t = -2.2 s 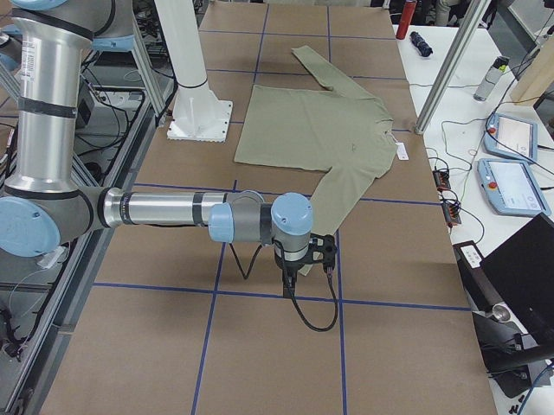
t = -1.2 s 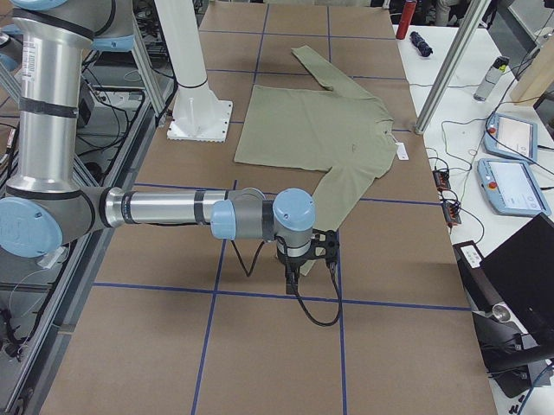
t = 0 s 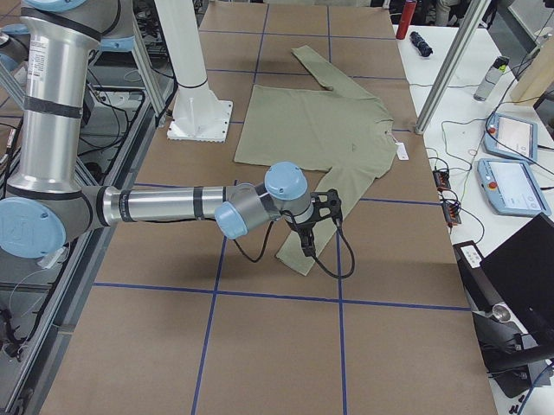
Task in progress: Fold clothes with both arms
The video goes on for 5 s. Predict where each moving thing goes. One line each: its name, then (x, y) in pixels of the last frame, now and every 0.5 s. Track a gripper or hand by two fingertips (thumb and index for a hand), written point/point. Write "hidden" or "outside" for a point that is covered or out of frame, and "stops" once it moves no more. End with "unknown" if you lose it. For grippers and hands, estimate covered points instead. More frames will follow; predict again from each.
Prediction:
robot's right gripper: (308, 222)/(312, 250) (308, 237)/(308, 262) (305, 252)/(304, 276) (308, 254)/(308, 277) (309, 255)/(309, 276) (310, 258)/(309, 274) (310, 263)/(310, 269) (309, 265)/(309, 265) (309, 258)/(309, 272) stops

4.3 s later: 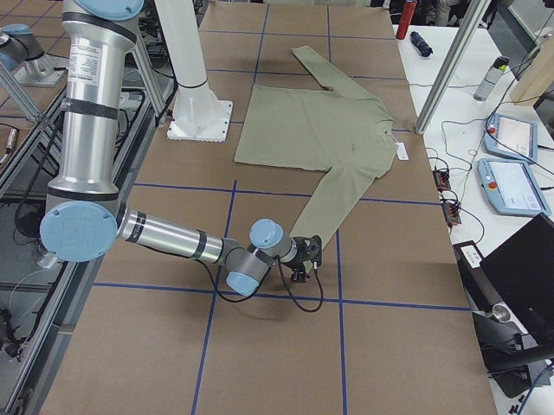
olive green long-sleeved shirt: (319, 143) (319, 143) (319, 143) (319, 143) (319, 143) (319, 143) (319, 143) (319, 142) (319, 142) (319, 137) (318, 131)
robot's right gripper: (308, 258)/(308, 277) (308, 259)/(308, 277) (309, 261)/(309, 274) (309, 262)/(308, 275) (307, 262)/(307, 278) (308, 263)/(308, 276) (308, 265)/(308, 275) (309, 267)/(309, 269) (316, 242)/(316, 243) (332, 182)/(332, 182) (350, 108)/(349, 108)

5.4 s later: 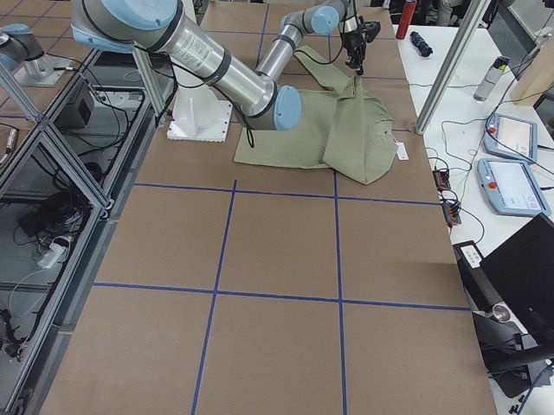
robot's left gripper: outside outside outside outside outside outside (319, 11)/(312, 17) (305, 40)/(298, 47) (298, 49)/(292, 56) (298, 52)/(293, 57) (296, 54)/(295, 56)
robot's right gripper: (360, 75)/(360, 76) (344, 83)/(344, 83) (342, 75)/(342, 76) (353, 64)/(348, 74) (360, 69)/(354, 81) (364, 95)/(365, 110) (360, 136)/(368, 156) (347, 168)/(356, 192) (343, 172)/(352, 196) stops

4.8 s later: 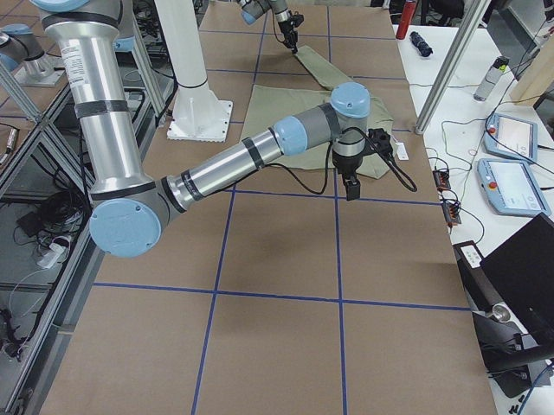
robot's left gripper: (296, 54)/(295, 56) (296, 54)/(295, 55) (301, 52)/(301, 52) (322, 53)/(322, 53) (345, 64)/(345, 64) (360, 90)/(360, 90) (338, 121)/(338, 121) (330, 128)/(330, 128) (329, 122)/(327, 126) (333, 86)/(328, 94) (332, 50)/(324, 58)
robot's right gripper: (342, 175)/(350, 199) (341, 175)/(350, 199) (339, 180)/(347, 204) (329, 202)/(335, 227) (324, 214)/(329, 239) (323, 214)/(329, 239) (324, 214)/(329, 239) (323, 213)/(329, 238) (332, 202)/(340, 227) (343, 163)/(350, 184) (337, 130)/(339, 145)

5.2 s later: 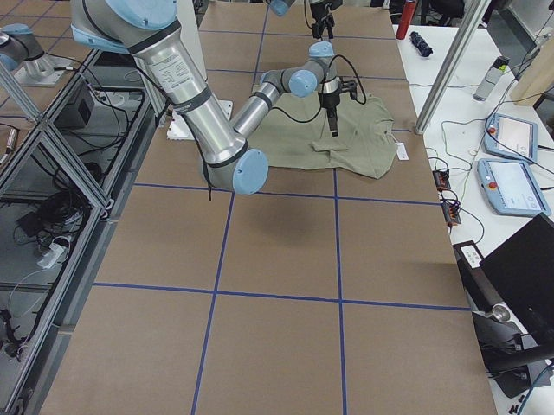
hand on the right: outside outside outside outside outside (113, 178)/(119, 185) (98, 208)/(102, 216) (80, 248)/(81, 256) (68, 275)/(66, 284) outside outside
robot's right gripper: (334, 124)/(336, 137) (334, 121)/(334, 129) (333, 124)/(333, 130) (332, 129)/(333, 134) (331, 132)/(332, 136) (331, 135)/(332, 138) (332, 137)/(332, 137) (334, 136)/(334, 136) (338, 150)/(339, 150) (342, 155)/(342, 155) (343, 156)/(346, 159)

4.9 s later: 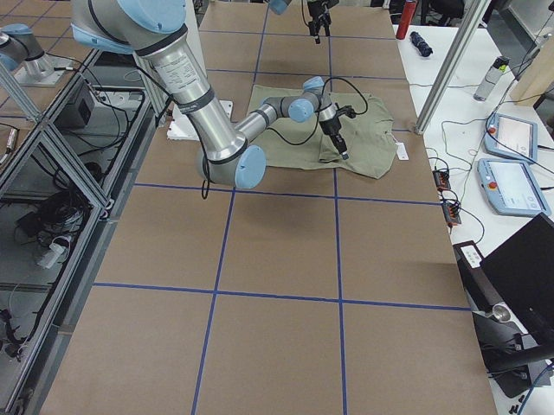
robot's left gripper: (328, 38)/(318, 45) (328, 38)/(319, 44) (322, 43)/(318, 47) (296, 58)/(296, 61) (269, 75)/(272, 76) (262, 84)/(265, 86) (256, 87)/(259, 89) stops
robot's right gripper: (343, 156)/(346, 159) (337, 140)/(341, 152) (316, 132)/(315, 147) (290, 129)/(283, 148) (273, 134)/(264, 151) (265, 133)/(255, 150) stops

